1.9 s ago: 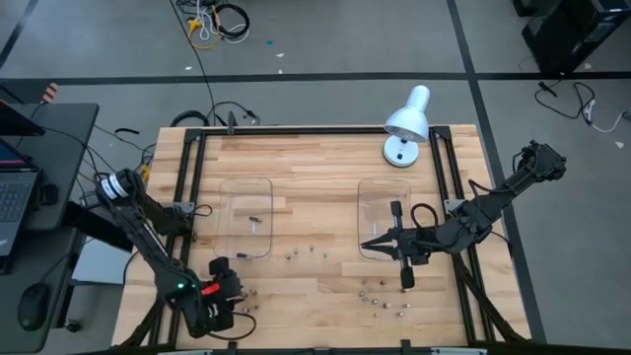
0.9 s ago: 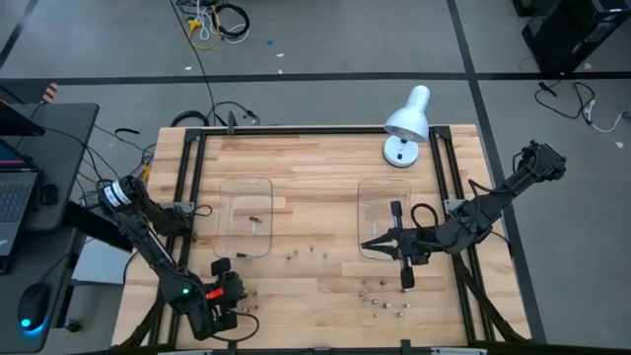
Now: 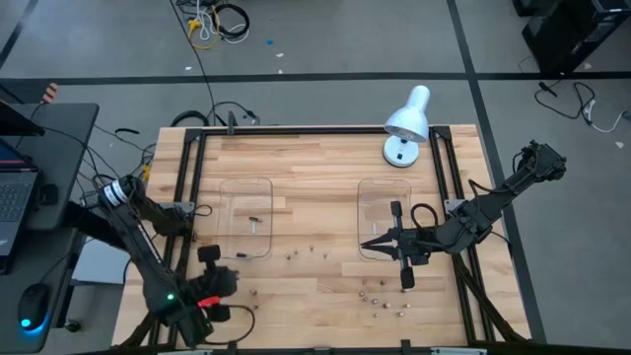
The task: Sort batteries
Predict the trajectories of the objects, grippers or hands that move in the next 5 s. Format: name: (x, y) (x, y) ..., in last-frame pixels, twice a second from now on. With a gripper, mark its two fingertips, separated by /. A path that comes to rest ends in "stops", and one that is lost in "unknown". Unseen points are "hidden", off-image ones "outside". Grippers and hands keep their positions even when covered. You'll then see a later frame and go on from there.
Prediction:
robot's left gripper: (237, 270)/(237, 272) (233, 225)/(234, 227) (231, 209)/(232, 210) (233, 206)/(237, 212) (252, 227)/(254, 234) (246, 305)/(246, 312) (243, 314)/(245, 320) (241, 302)/(243, 316) stops

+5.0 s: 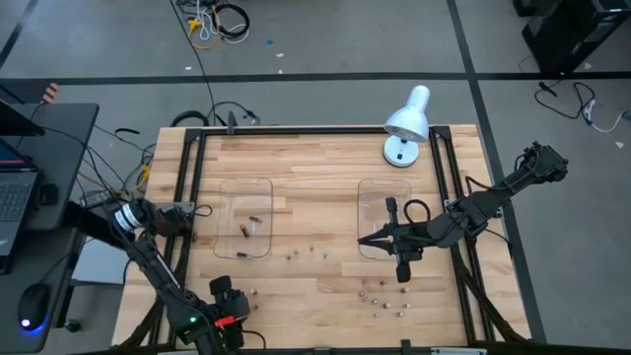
dark battery: (246, 310) (246, 310) (246, 310) (246, 310) hidden hidden hidden hidden hidden hidden (254, 212)
robot's left gripper: (243, 301)/(246, 317) (244, 299)/(248, 315) (244, 304)/(246, 312) (245, 306)/(246, 309) (244, 311)/(245, 315) (240, 279)/(241, 282) (247, 216)/(249, 218) (233, 200)/(235, 202) (234, 201)/(238, 205) (246, 213)/(250, 218) (267, 298)/(268, 304)

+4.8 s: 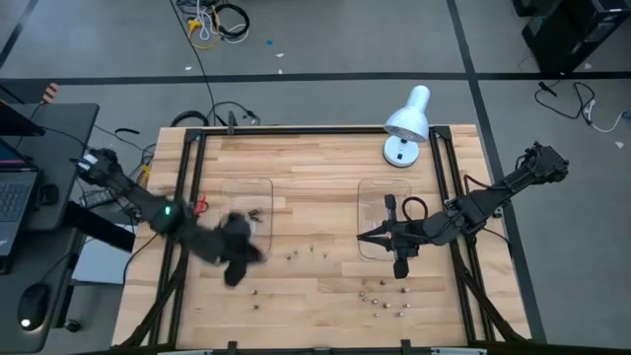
robot's left gripper: (264, 258)/(265, 265) (258, 324)/(260, 328) (249, 319)/(250, 321) (250, 308)/(251, 311) (251, 307)/(252, 311) (252, 302)/(254, 312) stops

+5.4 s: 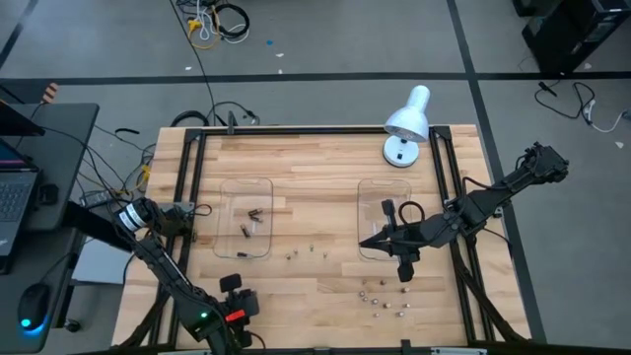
dark battery: hidden (266, 306) hidden hidden hidden (293, 268) hidden (299, 257) stops
robot's left gripper: (252, 305)/(253, 310) (252, 308)/(252, 309) (283, 312)/(283, 313) (288, 288)/(288, 289) (275, 261)/(275, 263) (260, 260)/(260, 262) (257, 275)/(257, 276) stops
robot's right gripper: (360, 246)/(360, 246) (360, 246)/(360, 246) (360, 246)/(360, 246) (360, 246)/(360, 246) (329, 231)/(329, 231) (293, 237)/(293, 237) (299, 260)/(299, 260) (321, 258)/(320, 254) (324, 257)/(323, 249) (326, 260)/(324, 251) (329, 261)/(327, 252)

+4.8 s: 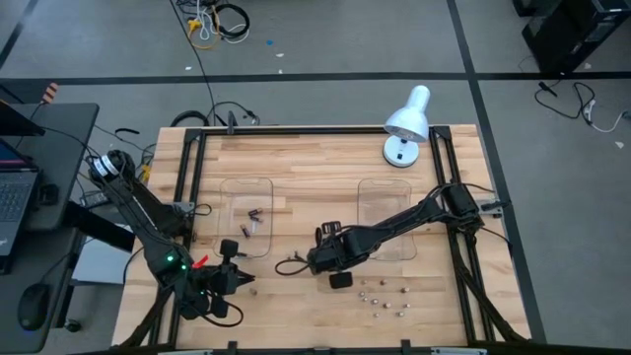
robot's left gripper: (255, 277)/(254, 279) (255, 276)/(255, 277) (256, 275)/(256, 276) (253, 282)/(253, 283) (243, 297)/(242, 300) (249, 288)/(245, 300) (253, 285)/(250, 296) (252, 293)/(247, 305) (244, 305)/(238, 317) (232, 279)/(232, 279) (231, 261)/(231, 262)

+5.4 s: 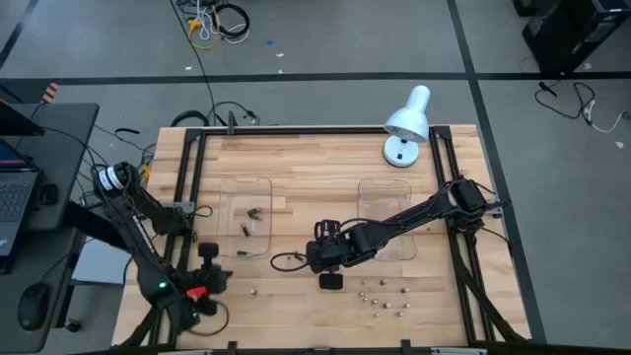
silver-topped battery: (253, 292) (253, 292) (253, 292) (253, 292) (253, 292) (253, 291) (253, 290) (253, 292) (245, 262) (238, 238) (235, 226)
robot's left gripper: (232, 275)/(232, 275) (239, 305)/(239, 306) (248, 301)/(248, 304) (253, 289)/(254, 302) (253, 284)/(254, 297) (254, 283)/(256, 295) (255, 286)/(256, 291) (256, 290)/(256, 293) (247, 264)/(248, 267) (237, 224)/(238, 227) (237, 225)/(238, 228)
robot's right gripper: (317, 261)/(317, 252) (317, 265)/(317, 256) (314, 268)/(315, 259) (314, 267)/(314, 258) (314, 267)/(314, 258) (312, 265)/(313, 256) (312, 264)/(312, 255) (312, 264)/(312, 255) (312, 264)/(312, 255) (306, 255)/(306, 246) (289, 251)/(290, 242)

